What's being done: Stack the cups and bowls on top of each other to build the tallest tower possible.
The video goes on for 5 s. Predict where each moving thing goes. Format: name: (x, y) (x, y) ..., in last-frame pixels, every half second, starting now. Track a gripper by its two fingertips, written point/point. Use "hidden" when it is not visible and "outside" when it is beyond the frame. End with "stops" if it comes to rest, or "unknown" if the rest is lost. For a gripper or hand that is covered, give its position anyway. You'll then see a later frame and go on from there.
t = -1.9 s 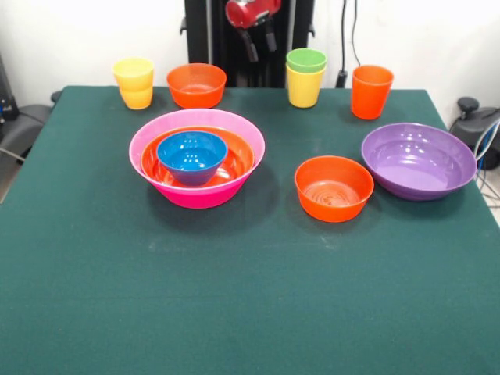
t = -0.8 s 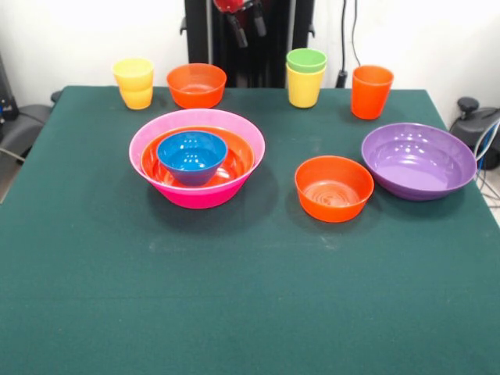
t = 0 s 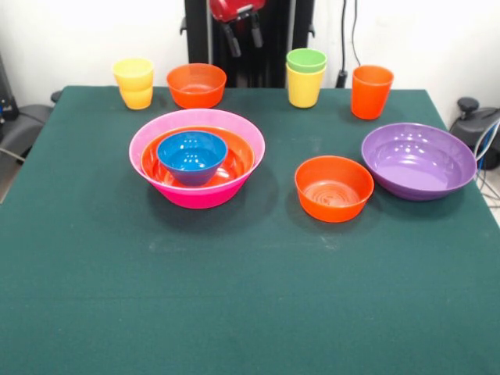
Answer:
gripper: (260, 49)/(243, 56) (269, 54)/(252, 61) (280, 54)/(264, 62) (291, 49)/(275, 57) (299, 48)/(283, 56) (299, 57)/(282, 64) (301, 62)/(284, 68) (301, 65)/(285, 71) (302, 70)/(287, 77) (301, 79)/(286, 85) (300, 84)/(286, 90)

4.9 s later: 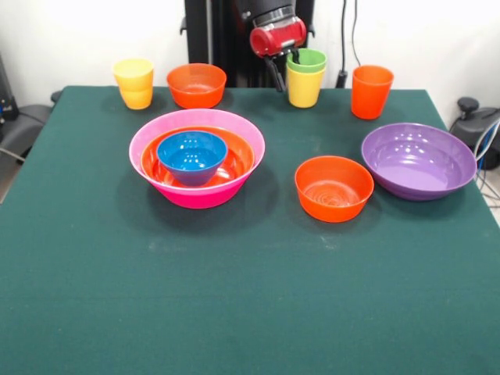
yellow cup with green cup nested inside: (305, 77) (305, 79) (302, 79) (291, 70) (258, 36) (239, 31) (223, 34) (212, 41) (200, 50) (184, 63) (168, 74)
gripper: (300, 84)/(286, 90) (292, 86)/(291, 86) (294, 85)/(294, 85) (284, 74)/(284, 74) (249, 40)/(249, 40) (231, 33)/(231, 33) (214, 37)/(214, 37) (203, 44)/(203, 44) (188, 54)/(188, 54) (172, 66)/(171, 66) (153, 79)/(153, 79)

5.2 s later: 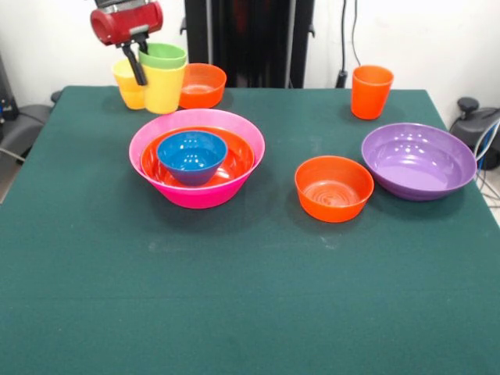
yellow cup with green cup nested inside: (162, 77) (161, 78) (159, 80) (158, 80) (157, 79) (157, 75) (155, 69) (157, 73) (159, 86) stops
gripper: (149, 82)/(149, 82) (147, 83)/(146, 83) (146, 83)/(146, 84) (145, 84)/(145, 84) (145, 84)/(145, 84) (143, 80)/(143, 80) (142, 72)/(141, 72) (144, 76)/(143, 77) (143, 90)/(143, 90) (144, 93)/(144, 93) (143, 94)/(142, 95)

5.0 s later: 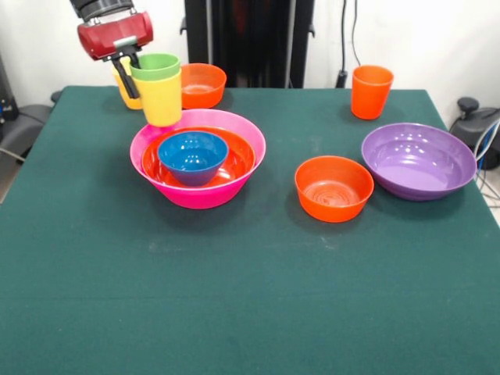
yellow cup with green cup nested inside: (159, 88) (159, 92) (170, 98) (176, 102) (178, 104) (179, 105) (180, 109) (184, 116) (190, 120) (193, 122) (199, 127)
gripper: (143, 94)/(142, 94) (143, 95)/(143, 95) (154, 100)/(153, 100) (162, 106)/(162, 106) (162, 106)/(162, 106) (163, 108)/(163, 108) (164, 110)/(164, 110) (168, 118)/(168, 118) (175, 125)/(174, 125) (178, 127)/(178, 128) (185, 135)/(185, 135)

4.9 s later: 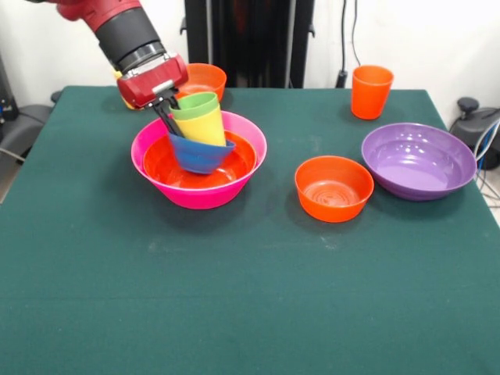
yellow cup with green cup nested inside: (200, 126) (197, 133) (193, 136) (191, 137) (195, 136) (176, 132) (176, 132) (178, 132) (189, 132) (202, 134) (202, 134)
small blue bowl: (201, 151) (198, 155) (197, 157) (197, 157) (198, 157) (186, 152) (186, 152) (190, 152) (197, 152) (202, 153) (202, 153)
gripper: (185, 134)/(185, 134) (185, 139)/(184, 139) (175, 144)/(175, 144) (174, 145)/(174, 146) (181, 146)/(176, 150) (179, 145)/(162, 157) (179, 145)/(161, 157) (180, 144)/(163, 156) (187, 131)/(170, 142) (190, 111)/(173, 121) (189, 108)/(172, 118)

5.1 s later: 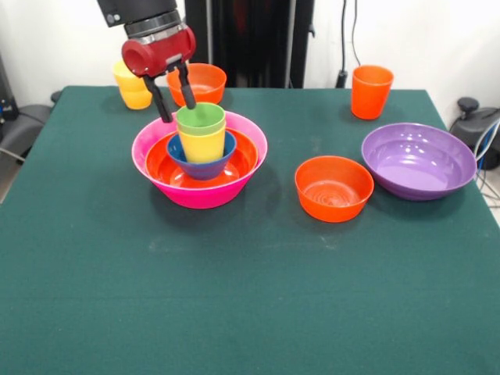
gripper: (189, 107)/(172, 117) (181, 96)/(164, 106) (159, 75)/(141, 84) (148, 64)/(129, 73) (134, 60)/(114, 69) (122, 58)/(101, 67) (119, 58)/(97, 66) (122, 49)/(100, 57) (123, 46)/(100, 54) (123, 48)/(101, 56) (125, 50)/(103, 58)

